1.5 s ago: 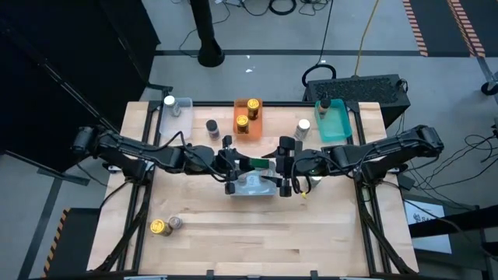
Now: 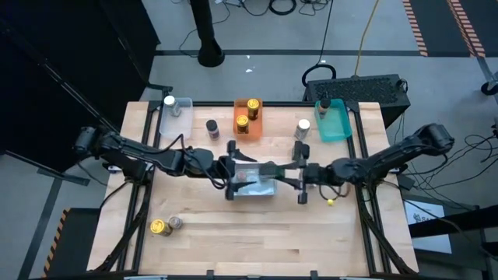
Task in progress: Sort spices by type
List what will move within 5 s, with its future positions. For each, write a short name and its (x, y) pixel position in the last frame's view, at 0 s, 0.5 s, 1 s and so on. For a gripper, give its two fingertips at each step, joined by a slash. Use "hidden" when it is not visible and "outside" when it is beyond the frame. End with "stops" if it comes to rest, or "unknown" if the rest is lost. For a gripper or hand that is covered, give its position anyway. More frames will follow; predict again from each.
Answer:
robot's left gripper: (258, 162)/(257, 182) (271, 160)/(271, 181) (274, 162)/(273, 183) (274, 160)/(274, 176) (274, 165)/(274, 174) (275, 162)/(274, 178) (274, 164)/(274, 172) (273, 162)/(274, 170) (265, 161)/(266, 168) (267, 163)/(267, 171) (267, 166)/(268, 174)
robot's right gripper: (275, 175)/(276, 168) (280, 179)/(281, 171) (279, 175)/(280, 168) (279, 176)/(280, 168) (277, 174)/(278, 166) (277, 175)/(278, 167) (276, 175)/(278, 165) (276, 176)/(278, 162) (281, 173)/(284, 158) (276, 177)/(277, 161) (270, 181)/(270, 162)

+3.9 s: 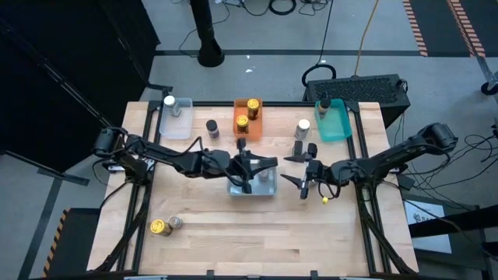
dark spice bottle with green label: (268, 163) (268, 166) (268, 168) (268, 168) (303, 135) (315, 122) (321, 114) (321, 116) (321, 118) hidden (325, 120)
robot's left gripper: (267, 159)/(268, 167) (266, 164)/(267, 171) (267, 166)/(268, 174) (267, 166)/(268, 175) (265, 157)/(266, 166) (254, 144)/(258, 153) (235, 136)/(239, 145) (232, 139)/(236, 148) (232, 140)/(236, 149) (228, 147)/(232, 156) (223, 190)/(224, 198)
robot's right gripper: (280, 174)/(283, 159) (278, 176)/(280, 160) (270, 181)/(270, 161) (269, 171)/(269, 164) (276, 161)/(277, 155) (313, 119)/(318, 115) (332, 115)/(337, 113) (329, 119)/(333, 118) (323, 119)/(332, 118) (317, 113)/(326, 111) (296, 140)/(300, 131)

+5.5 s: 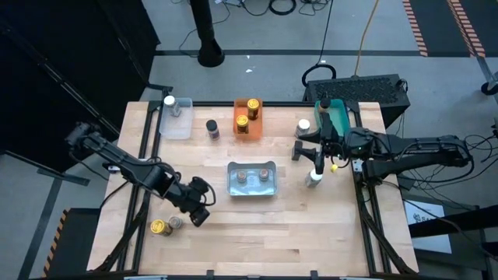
robot's left gripper: (204, 213)/(207, 216) (206, 199)/(208, 202) (216, 167)/(217, 169) (222, 154)/(224, 156) (223, 155)/(225, 158) (229, 159)/(230, 162) (233, 160)/(233, 163) (233, 160)/(233, 163) (232, 163)/(233, 167) stops
robot's right gripper: (295, 149)/(298, 139) (295, 149)/(298, 139) (296, 149)/(299, 139) (296, 147)/(300, 137) (296, 147)/(300, 137) (305, 151)/(310, 143) (319, 168)/(326, 161) (315, 177)/(325, 167) (313, 178)/(323, 167) (307, 184)/(316, 175) (298, 193)/(306, 186)

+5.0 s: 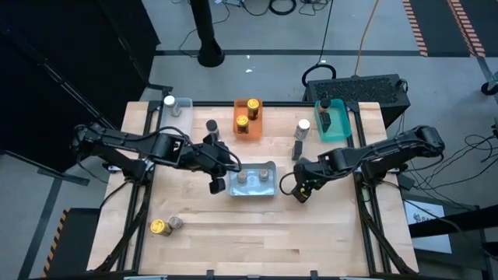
robot's left gripper: (235, 163)/(235, 167) (255, 186)/(255, 190) (286, 199)/(286, 204) (294, 191)/(295, 205) (296, 187)/(297, 205) (299, 190)/(299, 208) (298, 188)/(299, 206) (298, 190)/(298, 207) (298, 192)/(297, 209) (302, 190)/(302, 208) (301, 191)/(301, 205)
robot's right gripper: (298, 193)/(306, 186) (297, 205)/(304, 196) (311, 185)/(316, 174) (309, 181)/(313, 169) stops

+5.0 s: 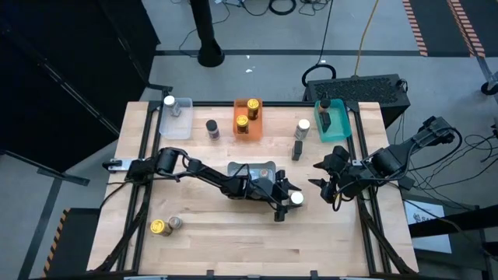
white-capped spice bottle: (295, 200) (294, 204) (269, 177) (219, 129) (183, 112) (175, 111) (172, 114) (169, 118) (167, 122) stops
robot's left gripper: (301, 190)/(301, 205) (301, 198)/(300, 210) (285, 170)/(288, 183) (211, 115)/(221, 121) (178, 105)/(188, 107) (169, 106)/(180, 106) (168, 108)/(178, 108) (164, 111)/(175, 112) (163, 113)/(175, 114) (163, 110)/(175, 111) (199, 127)/(208, 134)
robot's right gripper: (309, 179)/(314, 167) (309, 179)/(314, 167) (310, 175)/(316, 163) (310, 168)/(316, 157) (309, 165)/(316, 154) (309, 164)/(315, 152) stops

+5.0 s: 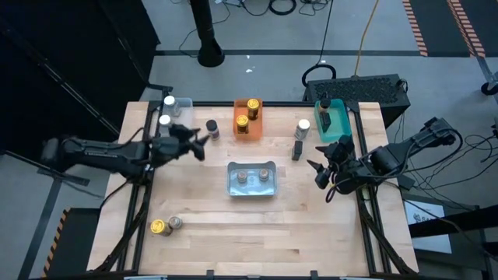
robot's left gripper: (201, 129)/(210, 136) (230, 176)/(233, 188) (211, 206)/(213, 221) (177, 205)/(184, 217) (173, 212)/(178, 225) (174, 210)/(179, 226) (172, 213)/(177, 228) (173, 213)/(178, 228) (174, 217)/(177, 226) (184, 214)/(186, 223) (212, 190)/(214, 200)
robot's right gripper: (308, 160)/(316, 148) (308, 159)/(315, 148) (307, 160)/(314, 149) (305, 163)/(312, 151) (305, 163)/(312, 151) (305, 164)/(312, 153) (305, 164)/(312, 153) (305, 164)/(312, 152) (305, 164)/(312, 152) (305, 164)/(312, 153) (308, 170)/(314, 158)

